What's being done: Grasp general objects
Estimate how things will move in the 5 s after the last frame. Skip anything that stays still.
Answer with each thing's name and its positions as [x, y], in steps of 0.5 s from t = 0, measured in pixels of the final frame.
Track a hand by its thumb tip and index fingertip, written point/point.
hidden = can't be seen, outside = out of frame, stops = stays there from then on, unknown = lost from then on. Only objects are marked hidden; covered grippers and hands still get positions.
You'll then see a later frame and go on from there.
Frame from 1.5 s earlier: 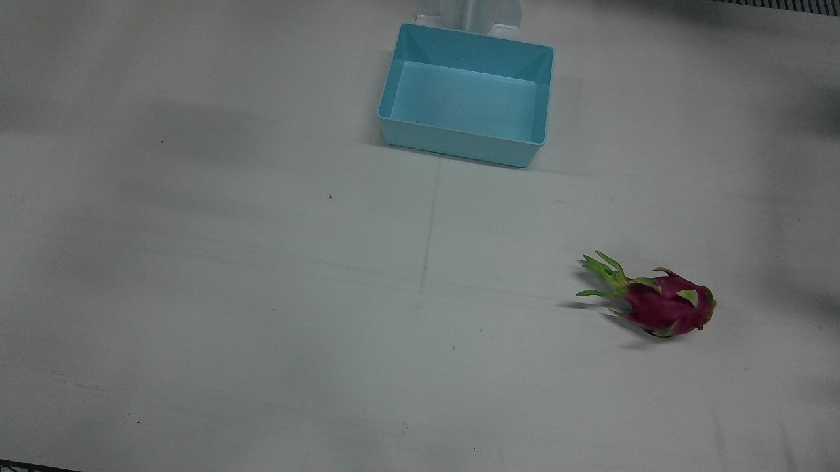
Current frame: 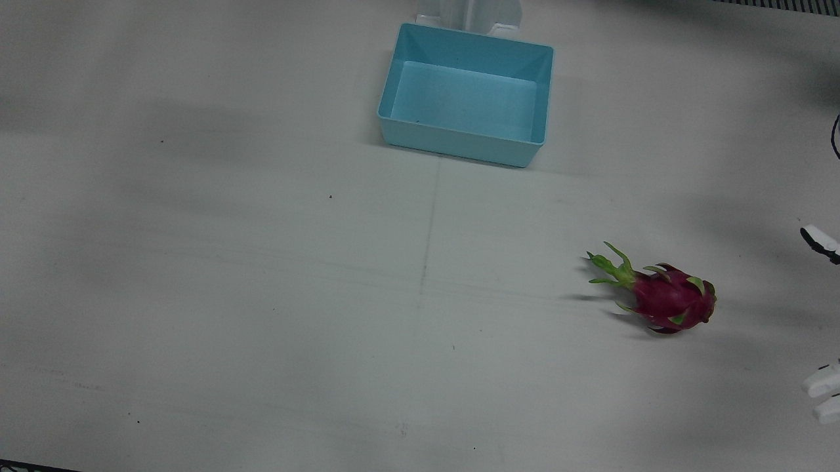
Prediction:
pink dragon fruit: [664, 295] [664, 295] [664, 295] [664, 295] [664, 295] [664, 295] [662, 294] [655, 292] [648, 290] [631, 277] [605, 256]
white five-fingered robot hand: [803, 229]/[806, 385] [752, 240]/[740, 372] [701, 250]/[674, 359] [703, 253]/[670, 353] [708, 257]/[671, 348] [707, 260]/[681, 345] [703, 261]/[687, 343] [688, 257]/[671, 338] [672, 254]/[656, 334] [651, 242]/[633, 321] [625, 224]/[606, 302]

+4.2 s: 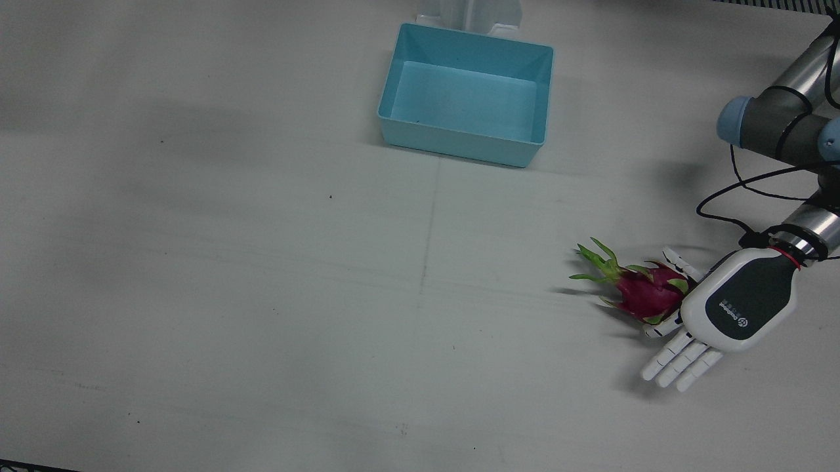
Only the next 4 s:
pink dragon fruit: [644, 288] [619, 267] [585, 235] [500, 134] [456, 86] [456, 93] [456, 101] stops
white five-fingered robot hand: [665, 252]/[648, 332] [639, 234]/[621, 313] [606, 206]/[583, 282] [528, 113]/[488, 181] [491, 60]/[434, 126] [498, 49]/[424, 117] [504, 37]/[414, 108] [527, 66]/[437, 176] [561, 121]/[482, 293]

